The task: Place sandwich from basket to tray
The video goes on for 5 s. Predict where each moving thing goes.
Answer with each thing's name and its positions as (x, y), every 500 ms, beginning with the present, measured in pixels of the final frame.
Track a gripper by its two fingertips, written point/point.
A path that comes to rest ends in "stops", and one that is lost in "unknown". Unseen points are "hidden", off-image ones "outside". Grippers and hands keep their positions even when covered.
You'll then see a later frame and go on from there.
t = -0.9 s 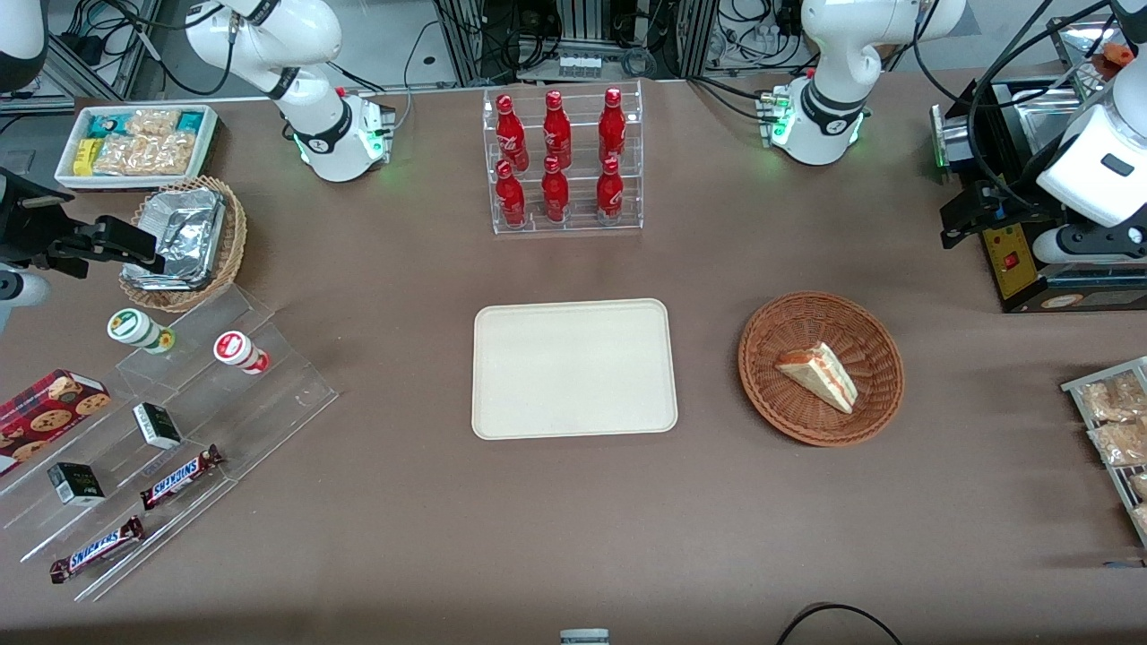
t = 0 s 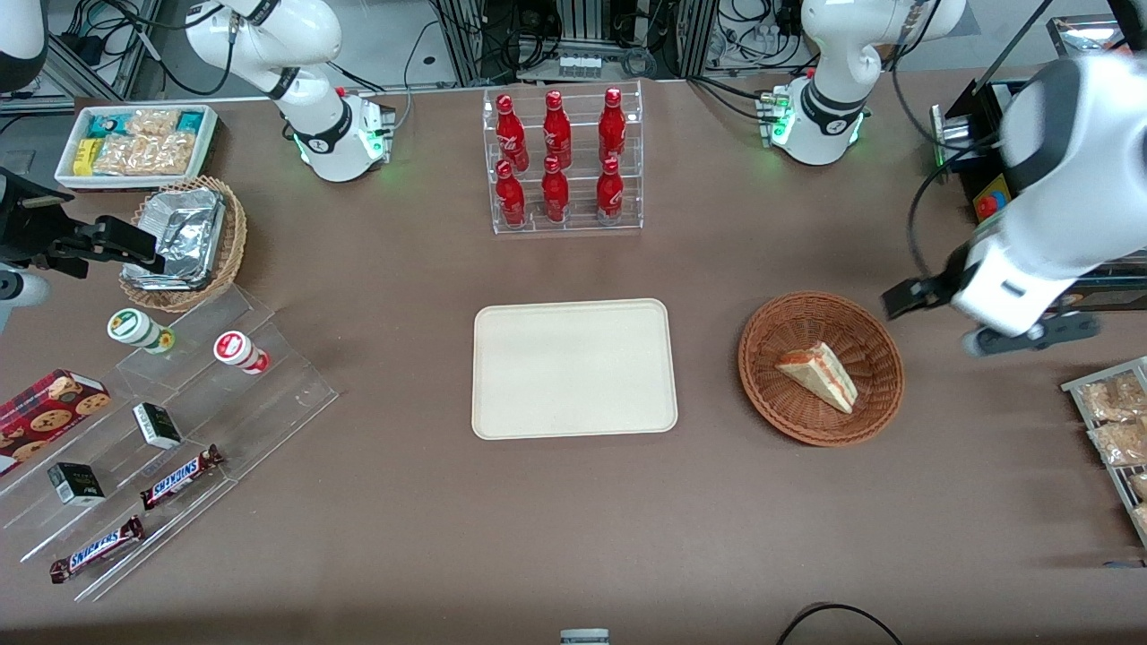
triangular sandwich: (819, 374) (819, 374) (819, 374) (819, 374) (833, 376) (773, 361) (670, 359) (608, 363) (587, 363) (579, 366) (578, 366)
gripper: (888, 316)/(951, 303) (838, 365)/(874, 332) (816, 370)/(845, 335) (808, 377)/(833, 347) (820, 380)/(829, 368) (785, 338)/(793, 332) (648, 325)/(656, 323) (592, 334)/(600, 332) (581, 330)/(589, 330) (573, 338)/(580, 337) (563, 340)/(578, 339)

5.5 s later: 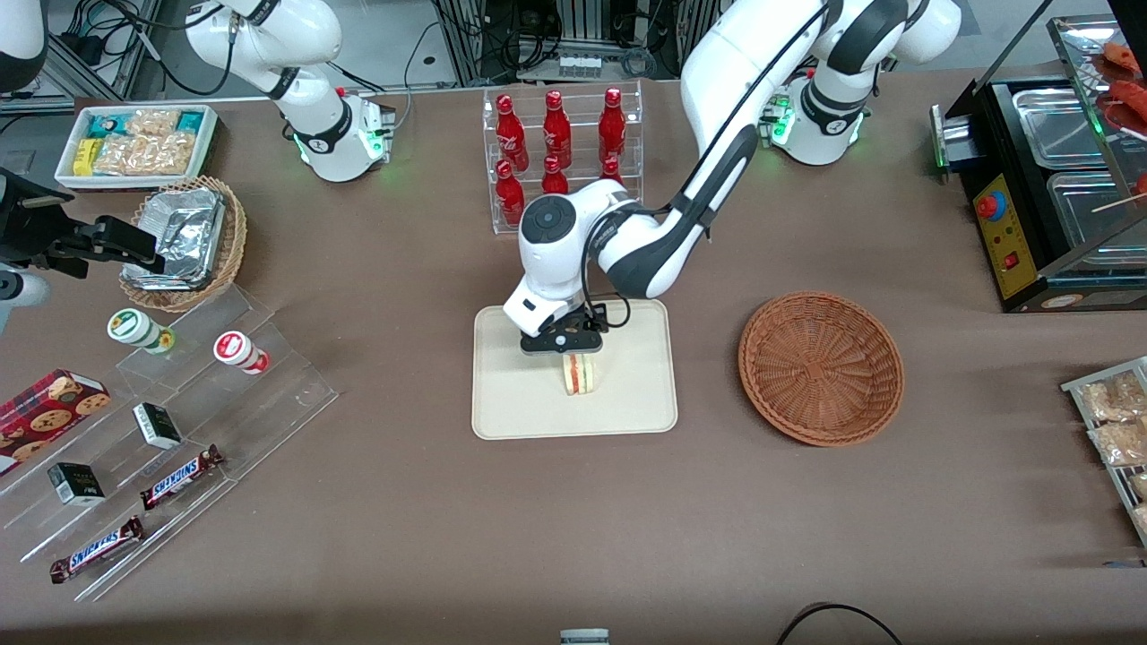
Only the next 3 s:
gripper: (544, 342)/(589, 339) (593, 353)/(649, 340) (758, 331)/(822, 309) (875, 280)/(948, 270) (944, 253)/(1020, 251) (961, 258)/(1034, 256) (973, 259)/(1048, 257)

